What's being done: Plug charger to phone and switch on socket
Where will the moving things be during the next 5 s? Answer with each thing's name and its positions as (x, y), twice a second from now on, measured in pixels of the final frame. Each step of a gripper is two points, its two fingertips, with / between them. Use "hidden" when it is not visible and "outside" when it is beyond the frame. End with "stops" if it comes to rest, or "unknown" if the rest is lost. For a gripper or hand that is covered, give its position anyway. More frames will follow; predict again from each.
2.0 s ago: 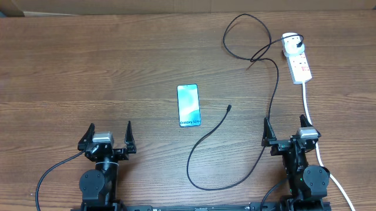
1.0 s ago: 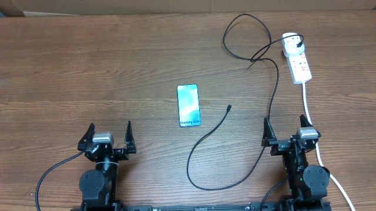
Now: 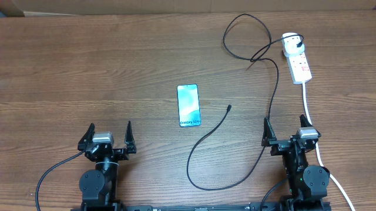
robot's left gripper: (95, 125)/(127, 123) (95, 125)/(127, 123) (96, 125)/(127, 123) (127, 123)/(151, 130) (117, 117)/(143, 142) (111, 95)/(144, 107) (127, 101)/(162, 98) (163, 89)/(196, 86) (179, 104)/(208, 101) (178, 101)/(206, 97) (172, 103)/(200, 100)

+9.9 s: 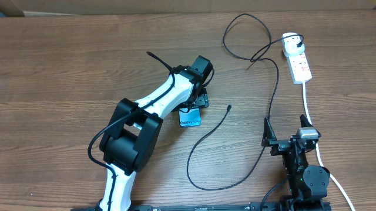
smartphone with blue screen: (189, 105) (189, 106) (189, 106) (189, 107) (188, 107) (187, 108) (185, 109) (185, 108) (191, 106) (197, 101) (194, 86)
robot's left gripper: (178, 107)/(200, 104) (179, 107)/(199, 104) (179, 108)/(198, 105) (179, 109)/(198, 106) (179, 109)/(197, 106) (179, 109)/(197, 106) (175, 110)/(193, 106) (180, 110)/(195, 102) (186, 110)/(199, 100) (198, 106)/(209, 94) (199, 89)/(202, 71)

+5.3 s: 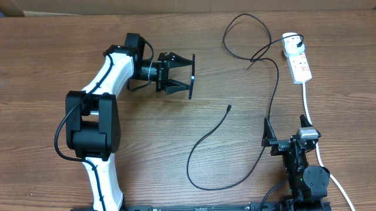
smartphone with blue screen: (192, 77) (183, 76) (176, 76) (177, 77) (177, 78) (178, 78) (181, 79) (188, 78) (192, 77) hidden hidden
robot's left gripper: (190, 83)/(192, 65) (176, 83)/(176, 64) (176, 83)/(176, 64) (176, 85)/(175, 65) (176, 85)/(176, 66) (177, 85)/(177, 66) (181, 86)/(181, 67) (184, 86)/(185, 67) (187, 86)/(190, 68) (199, 85)/(204, 68) (200, 85)/(204, 67)
robot's right gripper: (268, 119)/(300, 116) (266, 119)/(298, 116) (241, 150)/(252, 126) (240, 148)/(255, 133) (241, 147)/(261, 135) (244, 131)/(266, 119) (194, 112)/(218, 97) (172, 93)/(199, 81) (186, 84)/(215, 88) (186, 82)/(211, 86) (196, 82)/(214, 85)

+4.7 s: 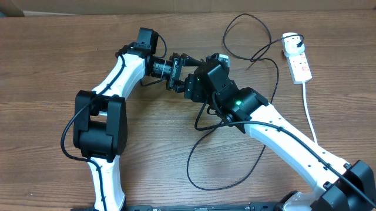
robot's left gripper: (200, 85)/(204, 67) (200, 85)/(204, 68) (200, 87)/(206, 69) (201, 87)/(207, 70) (201, 87)/(206, 70) (201, 87)/(206, 69) (201, 86)/(206, 70) (200, 86)/(206, 70) (201, 86)/(206, 70) (201, 91)/(210, 66) (187, 83)/(197, 60)
robot's right gripper: (190, 82)/(214, 86) (197, 82)/(213, 85) (199, 83)/(212, 85) (199, 84)/(211, 86) (199, 84)/(209, 86) (201, 86)/(210, 87) (201, 86)/(209, 87) (202, 86)/(208, 87) (204, 86)/(206, 87) (205, 87)/(205, 87) (216, 86)/(216, 86)

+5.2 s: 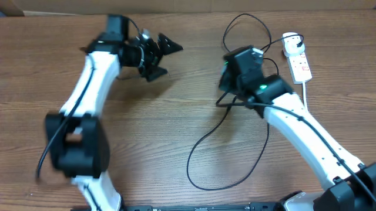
smartphone with blue screen: (230, 71) (218, 64) (192, 53) (188, 41) (181, 42) (178, 39) (176, 38) (174, 37) (173, 37) (171, 52) (169, 70)
robot's left gripper: (168, 70)/(180, 49) (115, 100)/(148, 87) (137, 73)/(165, 56) (158, 61)/(176, 40) (169, 47)/(176, 28) (175, 43)/(179, 30) (176, 41)/(177, 36) (176, 39)/(177, 37) (175, 38)/(176, 38) (147, 56)/(147, 56) (158, 74)/(158, 74)
robot's right gripper: (233, 79)/(233, 79) (221, 67)/(221, 67) (201, 63)/(201, 63) (199, 47)/(199, 47) (192, 47)/(192, 47) (188, 47)/(188, 47) (186, 46)/(186, 46) (186, 46)/(186, 46) (175, 47)/(177, 64) (192, 70)/(207, 95) (232, 88)/(257, 105)

